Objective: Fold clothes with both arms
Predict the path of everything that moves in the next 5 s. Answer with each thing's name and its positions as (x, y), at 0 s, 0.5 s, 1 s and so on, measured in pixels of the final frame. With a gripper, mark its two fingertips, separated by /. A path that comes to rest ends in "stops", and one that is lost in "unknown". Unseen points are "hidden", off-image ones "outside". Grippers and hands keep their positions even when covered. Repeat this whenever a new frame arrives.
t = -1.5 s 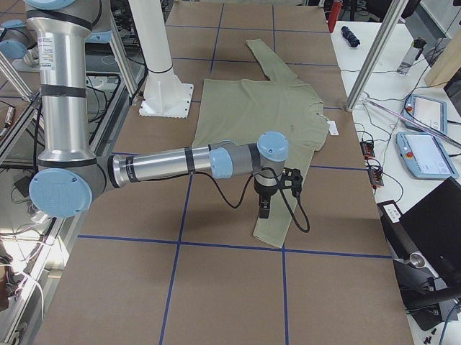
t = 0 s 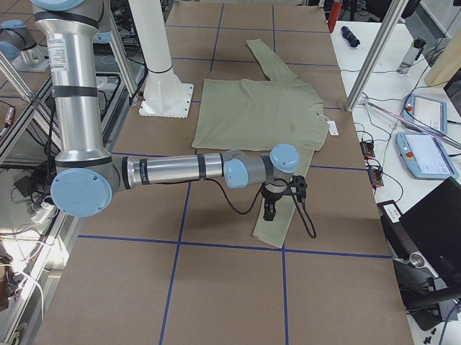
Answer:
olive green long-sleeve shirt: (267, 127) (267, 127) (267, 127) (267, 127) (267, 127) (267, 127) (267, 127) (267, 124) (265, 119) (262, 113) (262, 111)
robot's right gripper: (268, 198)/(268, 220) (280, 216)/(279, 238) (285, 222)/(282, 240) (282, 227)/(279, 243) (279, 231)/(276, 247) (277, 236)/(274, 248) (276, 241)/(276, 243) (283, 224)/(282, 225) (285, 163)/(285, 164) (279, 94)/(279, 94) (275, 70)/(275, 70)

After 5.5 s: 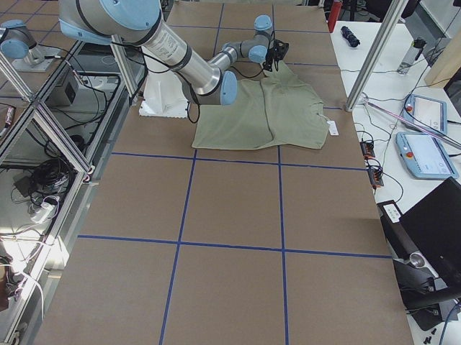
robot's left gripper: outside (265, 11)/(263, 15) (265, 28)/(264, 33) (261, 36)/(260, 40) (259, 38)/(258, 42) (258, 39)/(257, 43) (259, 41)/(259, 42) (261, 37)/(261, 37) (272, 63)/(272, 63) (283, 103)/(284, 103) (282, 112)/(286, 112)
robot's right gripper: (276, 61)/(271, 70) (278, 70)/(270, 84) (282, 103)/(274, 119) (284, 128)/(277, 145) (284, 131)/(276, 149) (285, 131)/(277, 148) (286, 130)/(278, 148) (288, 138)/(281, 158) (284, 156)/(278, 177) (283, 158)/(276, 180) (281, 159)/(275, 180)

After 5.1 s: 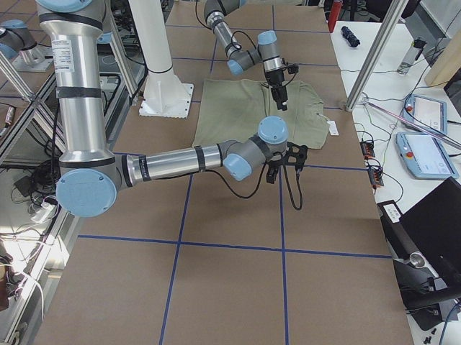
robot's left gripper: (281, 109)/(285, 110) (258, 83)/(261, 84) (245, 61)/(245, 62) (242, 61)/(242, 63) (241, 62)/(241, 64) (240, 62)/(241, 65) (238, 63)/(239, 65) (219, 72)/(223, 76) (205, 75)/(208, 81) stops
robot's right gripper: (279, 157)/(273, 178) (262, 136)/(256, 153) (224, 125)/(215, 139) (205, 134)/(194, 146) (200, 138)/(189, 149) (199, 140)/(189, 150) (195, 145)/(194, 146) (196, 141)/(196, 141) stops

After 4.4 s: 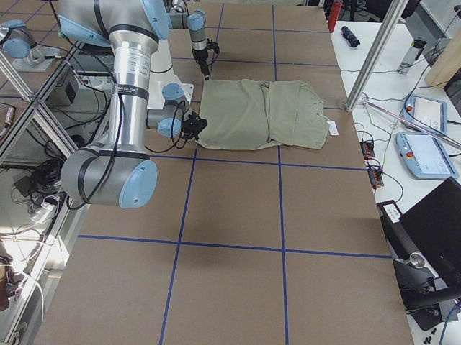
olive green long-sleeve shirt: (261, 116) (261, 116) (260, 116) (255, 113) (251, 110) (250, 108) (260, 109) (270, 110) (277, 111) stops
robot's left gripper: (204, 75)/(207, 81) (204, 77)/(207, 83) (205, 81)/(206, 81) (205, 76)/(205, 76) (191, 65)/(191, 65) (202, 55)/(202, 55) (240, 52)/(240, 52) (274, 57)/(274, 57) (291, 67)/(291, 67) (296, 71)/(297, 72) (295, 67)/(299, 70)
robot's right gripper: (198, 139)/(197, 139) (198, 140)/(197, 140) (198, 140)/(198, 140) (197, 138)/(197, 138) (185, 131)/(185, 131) (192, 120)/(192, 120) (238, 122)/(238, 123) (277, 124)/(277, 125) (298, 132)/(298, 132) (305, 135)/(305, 136) (300, 129)/(297, 134)

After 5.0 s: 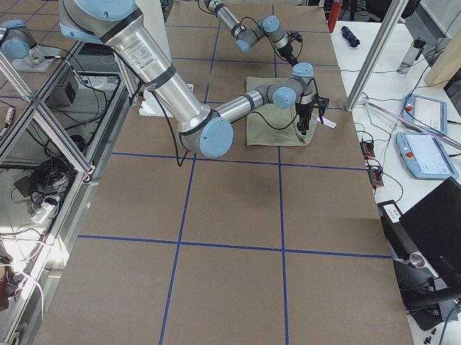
olive green long-sleeve shirt: (279, 112) (279, 112) (279, 112) (279, 112) (275, 115) (268, 118) (245, 123) (219, 128) stops
robot's left gripper: (296, 67)/(299, 70) (292, 64)/(295, 66) (291, 62)/(294, 64) (290, 61)/(294, 63) (290, 61)/(293, 64) (281, 64)/(285, 67) (257, 72)/(260, 74) (244, 78)/(248, 81) (238, 82)/(242, 85) (235, 87)/(237, 90) (234, 89)/(236, 91)
robot's right gripper: (301, 128)/(298, 134) (272, 134)/(266, 141) (261, 140)/(253, 149) (255, 139)/(248, 147) (251, 140)/(250, 141) (230, 138)/(229, 139) (193, 132)/(192, 132) (164, 121)/(163, 122) (177, 115)/(167, 126) (223, 125)/(211, 138) (241, 128)/(229, 141)

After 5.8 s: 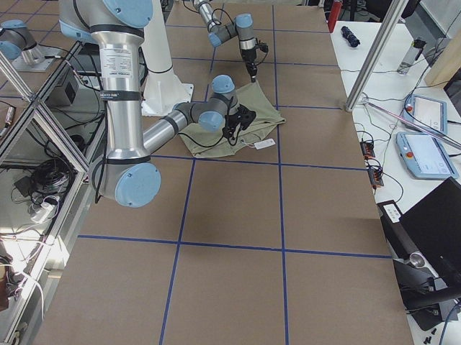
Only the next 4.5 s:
olive green long-sleeve shirt: (231, 124) (250, 117) (267, 110) (267, 110) (267, 110) (267, 110) (267, 110) (265, 110) stops
robot's left gripper: (253, 83)/(253, 83) (289, 81)/(289, 81) (306, 77)/(307, 78) (291, 67)/(295, 68) (288, 65)/(292, 66) stops
robot's right gripper: (245, 125)/(234, 139) (246, 124)/(235, 138) (246, 117)/(236, 131) (242, 105)/(233, 118) (227, 103)/(227, 115) (219, 108)/(225, 116) (219, 115)/(222, 118) (222, 117)/(222, 117) (213, 122)/(213, 123) (208, 122)/(209, 124)

